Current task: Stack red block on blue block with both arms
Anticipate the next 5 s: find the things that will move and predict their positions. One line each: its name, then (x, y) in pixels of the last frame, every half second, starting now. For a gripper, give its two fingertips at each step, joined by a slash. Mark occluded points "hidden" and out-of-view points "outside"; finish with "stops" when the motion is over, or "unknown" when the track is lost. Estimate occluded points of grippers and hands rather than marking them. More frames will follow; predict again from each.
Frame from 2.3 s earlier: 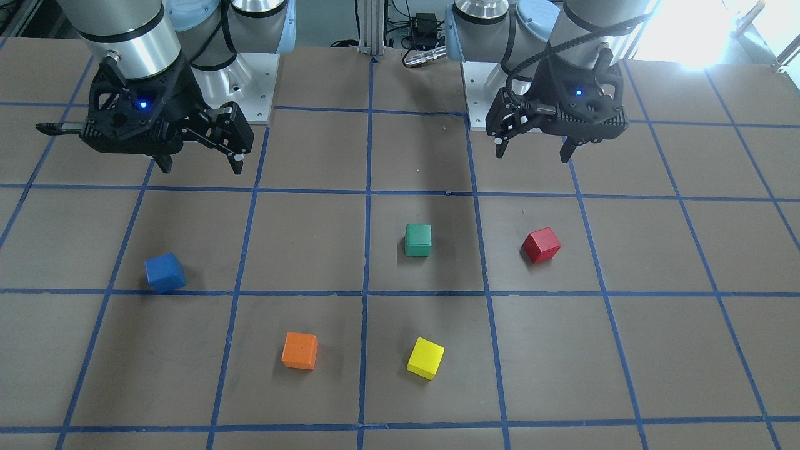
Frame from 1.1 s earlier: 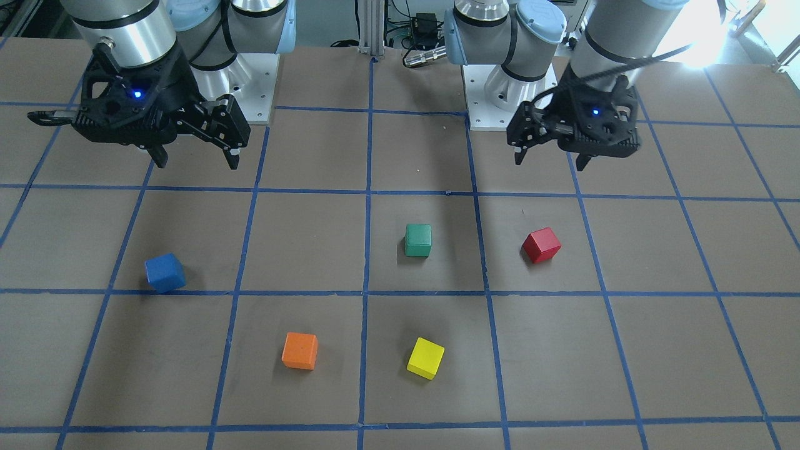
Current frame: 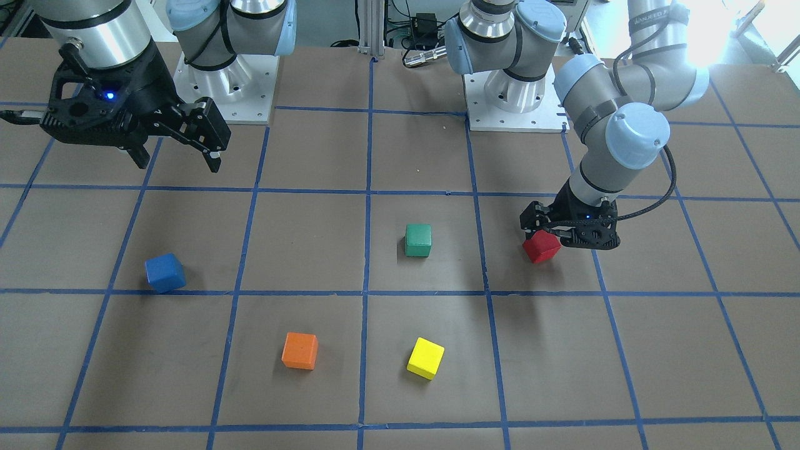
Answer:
red block: (541, 245) (541, 245) (536, 247) (471, 264) (407, 282) (355, 293) (351, 288) (347, 283) stops
robot's left gripper: (567, 240)/(526, 238) (560, 239)/(522, 239) (558, 243)/(534, 244) (561, 268)/(533, 267) (454, 279)/(424, 276) (363, 286)/(333, 282) (347, 277)/(320, 274) (363, 263)/(321, 259) (409, 263)/(357, 262) (547, 229)/(488, 226) (622, 176)/(560, 170)
robot's right gripper: (215, 168)/(149, 164) (216, 168)/(151, 164) (216, 168)/(151, 164) (217, 167)/(152, 163) (218, 166)/(152, 162) (217, 165)/(152, 161) (217, 163)/(152, 160) (217, 163)/(152, 160) (219, 163)/(153, 159) (258, 176)/(196, 176) (334, 229)/(279, 236)

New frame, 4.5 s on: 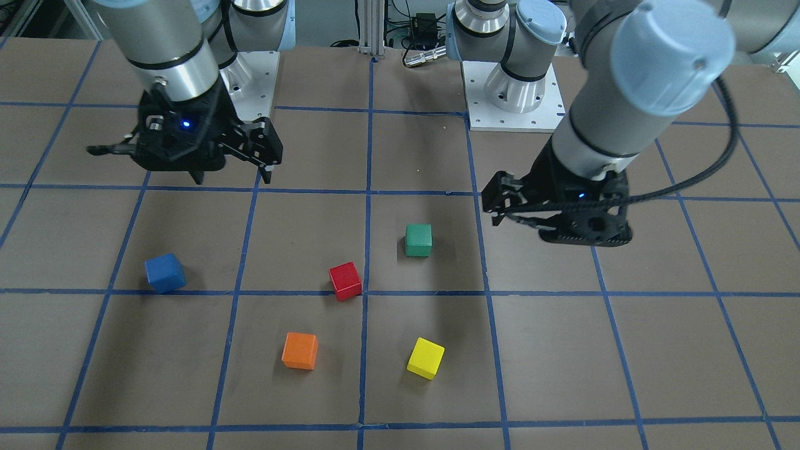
red block: (345, 280) (345, 280) (345, 280) (344, 280) (343, 280) (302, 274) (257, 267) (212, 261) (174, 261) (146, 260) (151, 259)
robot's left gripper: (550, 227)/(491, 224) (623, 176)/(561, 170) (622, 167)/(561, 161) (613, 168)/(554, 162) (612, 177)/(553, 172) (610, 181)/(551, 178) (609, 182)/(551, 178) (606, 181)/(548, 177) (596, 192)/(539, 188) (586, 201)/(529, 196) (585, 201)/(528, 196)
robot's right gripper: (260, 177)/(199, 177) (335, 231)/(280, 238) (352, 272)/(303, 283) (359, 286)/(313, 297) (367, 276)/(324, 288) (357, 277)/(330, 285) (330, 270)/(302, 277) (219, 258)/(186, 258) (175, 253)/(142, 251) (159, 257)/(126, 260) (168, 249)/(137, 256)

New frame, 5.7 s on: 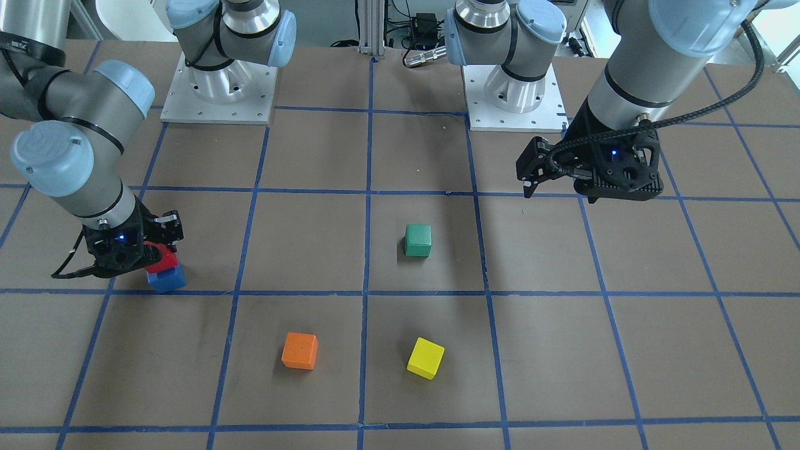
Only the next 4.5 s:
robot's right gripper: (170, 252)/(140, 261) (165, 262)/(135, 271) (166, 261)/(136, 269) (169, 259)/(139, 267) (171, 259)/(140, 268) (171, 256)/(120, 270) (159, 231)/(100, 242) (222, 189)/(158, 197) (218, 179)/(150, 180) (214, 182)/(147, 177)

